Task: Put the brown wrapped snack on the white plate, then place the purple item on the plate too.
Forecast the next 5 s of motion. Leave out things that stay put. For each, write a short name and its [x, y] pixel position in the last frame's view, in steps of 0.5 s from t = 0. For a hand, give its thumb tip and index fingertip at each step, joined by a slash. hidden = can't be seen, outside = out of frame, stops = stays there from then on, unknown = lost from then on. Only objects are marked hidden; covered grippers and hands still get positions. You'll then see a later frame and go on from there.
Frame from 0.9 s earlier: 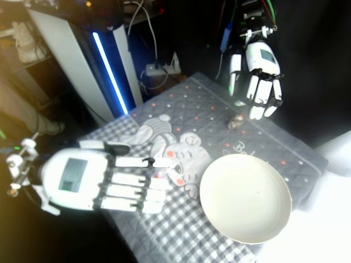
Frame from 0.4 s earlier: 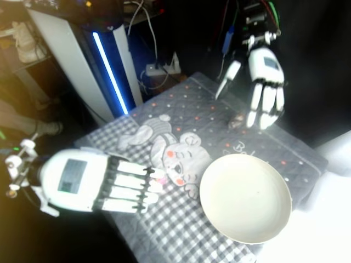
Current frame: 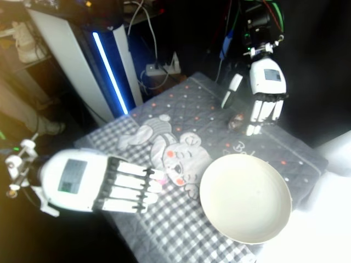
brown wrapped snack: [236, 121] [236, 121] [236, 145] [236, 170] [222, 183] stops
left hand: [132, 164]/[163, 175] [132, 165]/[163, 176] [132, 164]/[164, 176] [133, 164]/[166, 176] [135, 166]/[169, 173] [155, 169]/[186, 171] [159, 169]/[188, 171] [163, 171]/[190, 171] [164, 174]/[186, 174] [166, 178]/[183, 176] [183, 180]/[196, 178]
right hand: [223, 107]/[248, 135] [224, 115]/[241, 138] [228, 133]/[252, 159] [231, 151]/[263, 181] [219, 118]/[248, 146] [211, 107]/[239, 134] [214, 104]/[240, 129] [216, 101]/[241, 125] stops

